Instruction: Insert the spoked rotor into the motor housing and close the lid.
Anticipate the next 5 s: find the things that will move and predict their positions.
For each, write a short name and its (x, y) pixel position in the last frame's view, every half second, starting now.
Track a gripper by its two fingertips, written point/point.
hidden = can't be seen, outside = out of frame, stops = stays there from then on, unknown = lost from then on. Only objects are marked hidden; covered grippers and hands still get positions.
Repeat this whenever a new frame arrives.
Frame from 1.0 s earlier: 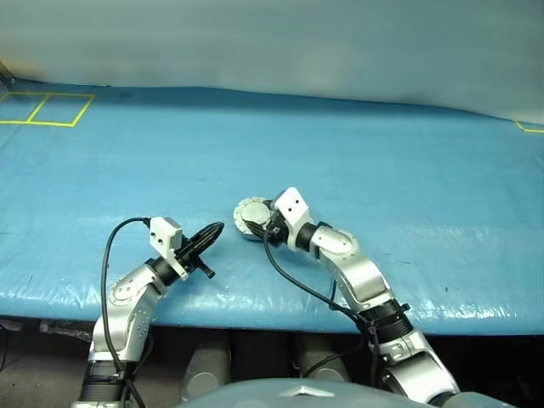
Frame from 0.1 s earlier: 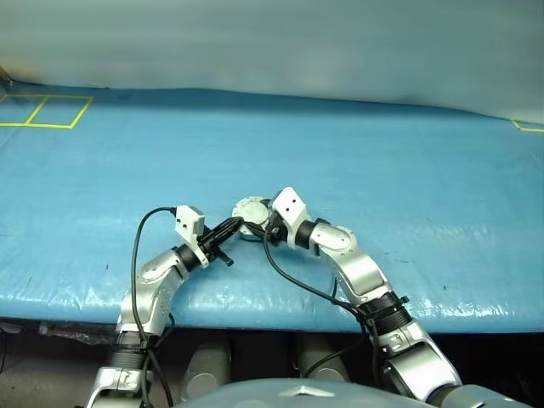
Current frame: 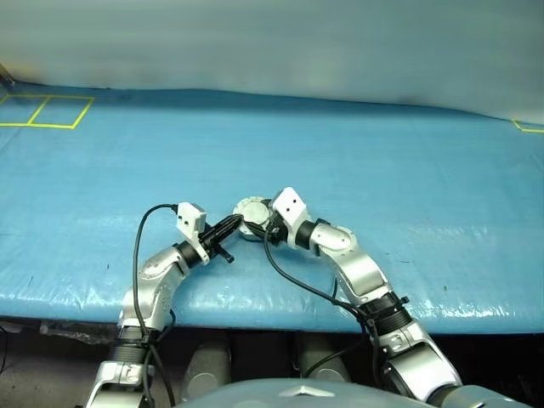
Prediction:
round silver motor housing with lid: (253, 218) (256, 219) (259, 218) (263, 217) (263, 217) (260, 214) (259, 212) (269, 186) (253, 195) (237, 203) (233, 206)
left gripper: (241, 214)/(243, 217) (237, 219)/(239, 222) (239, 218)/(241, 221) (243, 219)/(245, 222) (244, 219)/(246, 221) (241, 222)/(243, 224) (240, 218)/(241, 221) (239, 209)/(239, 214) (240, 199)/(239, 211) (242, 190)/(240, 207) (241, 190)/(239, 207)
right gripper: (243, 221)/(261, 201) (246, 221)/(265, 200) (249, 216)/(273, 195) (278, 213)/(281, 215) (273, 212)/(277, 221) (275, 209)/(277, 217) (275, 207)/(277, 215) (286, 184)/(286, 195) (272, 192)/(274, 202) (257, 199)/(261, 210) (253, 200)/(258, 212)

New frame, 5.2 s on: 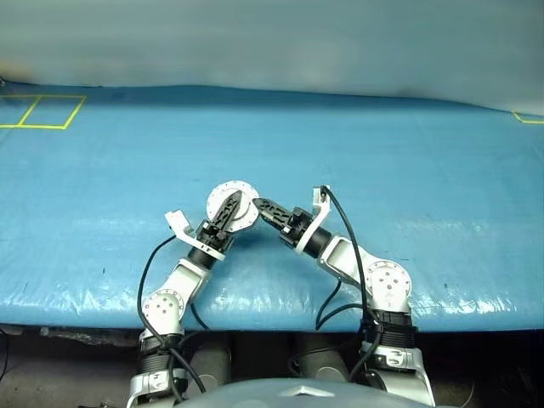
round silver motor housing with lid: (233, 207) (196, 202) (163, 199) (159, 200) (162, 198) stops
left gripper: (241, 190)/(239, 207) (199, 186)/(200, 201) (159, 182)/(165, 194) (126, 180)/(144, 179) (150, 187)/(179, 185) (235, 202)/(260, 224) (238, 209)/(262, 232) (238, 211)/(263, 233) (242, 208)/(266, 231) (244, 210)/(268, 232) (244, 212)/(269, 235)
right gripper: (252, 200)/(258, 212) (256, 191)/(264, 208) (257, 190)/(265, 206) (257, 194)/(265, 209) (277, 200)/(289, 203) (304, 216)/(325, 200) (306, 222)/(330, 202) (303, 218)/(327, 197) (302, 217)/(326, 196) (301, 218)/(325, 195) (299, 222)/(323, 200)

